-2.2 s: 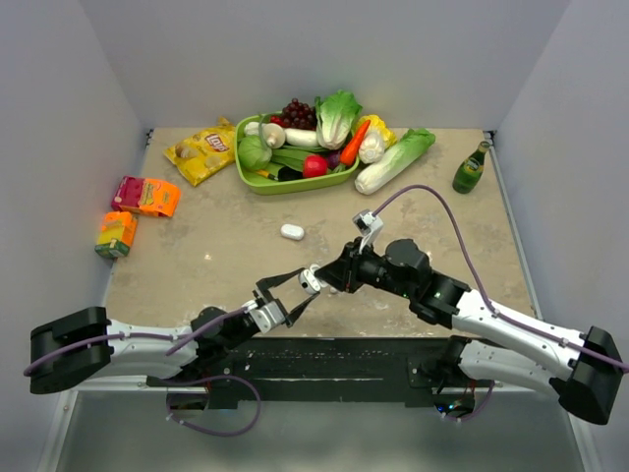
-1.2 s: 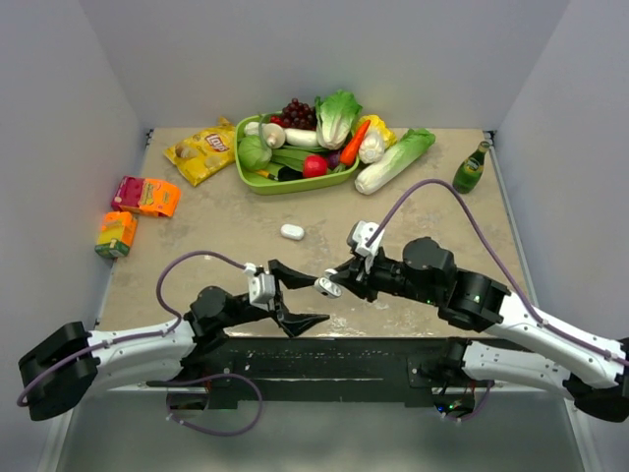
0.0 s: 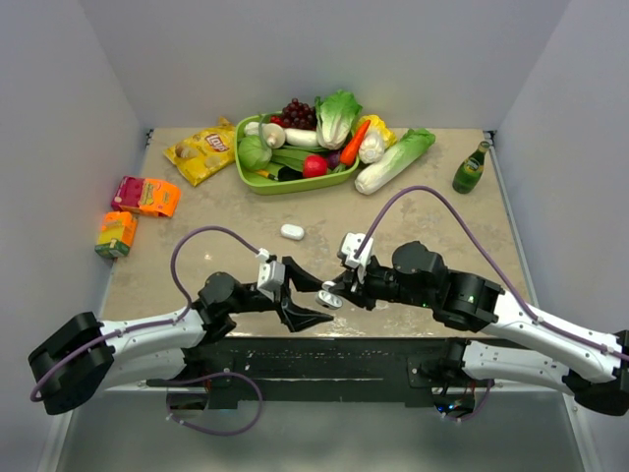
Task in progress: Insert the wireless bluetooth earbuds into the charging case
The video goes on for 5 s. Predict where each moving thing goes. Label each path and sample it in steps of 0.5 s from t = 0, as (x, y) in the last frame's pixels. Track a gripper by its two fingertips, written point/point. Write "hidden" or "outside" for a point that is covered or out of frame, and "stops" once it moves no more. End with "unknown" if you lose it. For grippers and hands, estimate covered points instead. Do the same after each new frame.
white open charging case: (329, 297) (329, 297) (329, 297) (329, 297) (328, 297) (328, 297) (328, 295) (316, 289) (290, 275) (282, 273) (283, 274)
robot's left gripper: (332, 288)/(333, 315) (334, 294)/(333, 312) (334, 296)/(333, 310) (334, 297)/(334, 308) (335, 294)/(334, 308) (335, 296)/(335, 307) (335, 297)/(334, 307) (319, 292)/(321, 302) (297, 274)/(300, 284) (289, 273)/(292, 284) (290, 273)/(293, 284)
robot's right gripper: (330, 287)/(332, 282) (330, 287)/(331, 283) (330, 287)/(331, 283) (330, 287)/(331, 283) (329, 288)/(331, 283) (329, 288)/(331, 283) (328, 289)/(332, 280) (346, 258)/(361, 249) (331, 290)/(340, 285) (315, 284)/(317, 283) (314, 286)/(314, 286)

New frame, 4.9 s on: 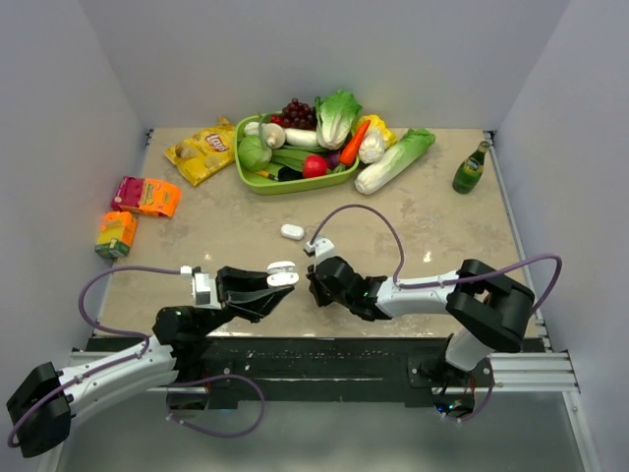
robot's right gripper: (311, 287)/(311, 287) (318, 277)/(318, 277) (316, 273)/(316, 273) (309, 266)/(321, 262) (308, 269)/(321, 267) (319, 273)/(322, 273) (314, 269)/(315, 268) (311, 268)/(319, 266) (301, 265)/(313, 263) (300, 270)/(312, 267) (297, 271)/(308, 268)

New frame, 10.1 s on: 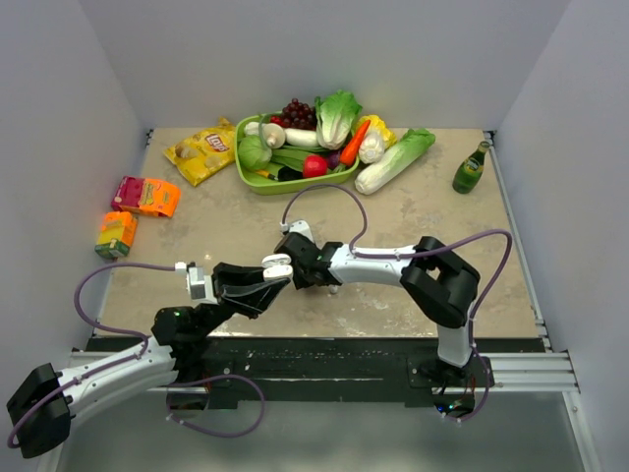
white open charging case: (277, 266) (277, 266) (276, 266) (275, 266) (274, 265) (279, 259) (295, 244) (314, 223) (322, 217) stops
robot's left gripper: (285, 267)/(288, 276) (285, 267)/(288, 276) (284, 267)/(287, 276) (284, 267)/(287, 276) (283, 266)/(286, 275) (284, 258)/(288, 266) (303, 244)/(309, 252) (321, 222)/(327, 232) (327, 216)/(333, 225) (330, 216)/(336, 226) (332, 218)/(337, 227)
robot's right gripper: (301, 280)/(312, 275) (299, 279)/(310, 274) (299, 276)/(306, 273) (302, 275)/(303, 274) (320, 283)/(321, 282) (330, 231)/(331, 231) (347, 204)/(348, 203) (348, 205)/(349, 204) (343, 207)/(344, 206) stops

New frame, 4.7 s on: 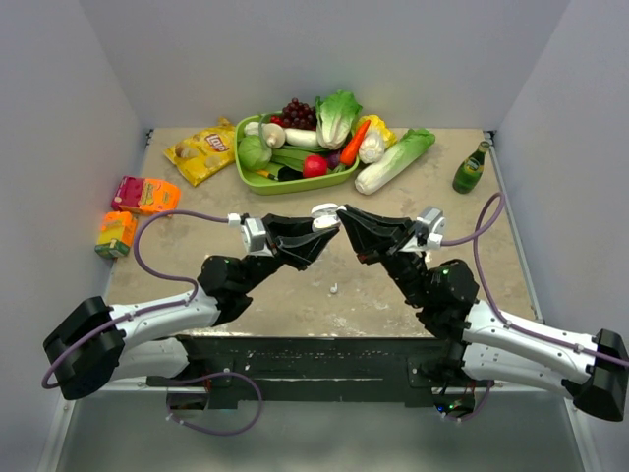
white open charging case: (325, 217) (326, 217) (327, 218) (327, 218) (327, 217) (328, 219) (325, 230) stops
white wireless earbud: (341, 208) (341, 209) (342, 211) (342, 213) (342, 214) (343, 217) (340, 229) stops
robot's left gripper: (332, 217)/(337, 226) (333, 218)/(338, 227) (333, 218)/(338, 228) (334, 218)/(339, 227) (334, 217)/(339, 226) (334, 220)/(339, 230) (330, 235)/(335, 245) stops
robot's right gripper: (341, 207)/(342, 207) (341, 208)/(342, 207) (342, 211)/(343, 210) (336, 216)/(343, 210) (335, 220)/(351, 207) (352, 201)/(374, 191) (360, 211)/(384, 205) (349, 223)/(372, 215) (343, 229)/(364, 220) (341, 231)/(362, 222) (335, 236)/(354, 225)

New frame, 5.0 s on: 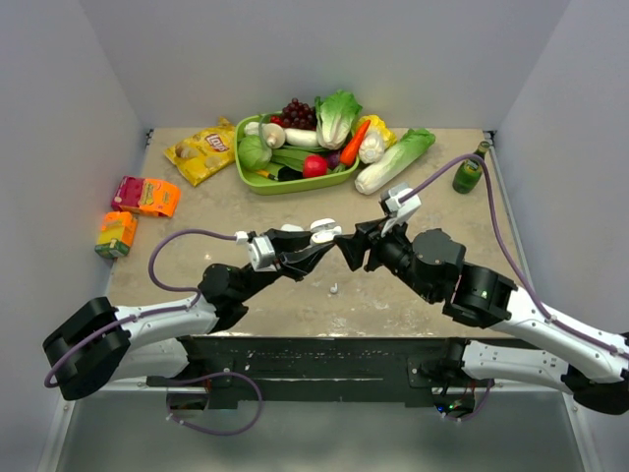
robot's right gripper: (335, 236)/(354, 225) (326, 236)/(347, 224) (322, 241)/(343, 231) (319, 242)/(340, 231) (312, 243)/(332, 231) (326, 236)/(347, 226) (318, 240)/(340, 230) (316, 239)/(337, 229) (313, 240)/(334, 229) (308, 241)/(328, 229) (352, 232)/(372, 225)

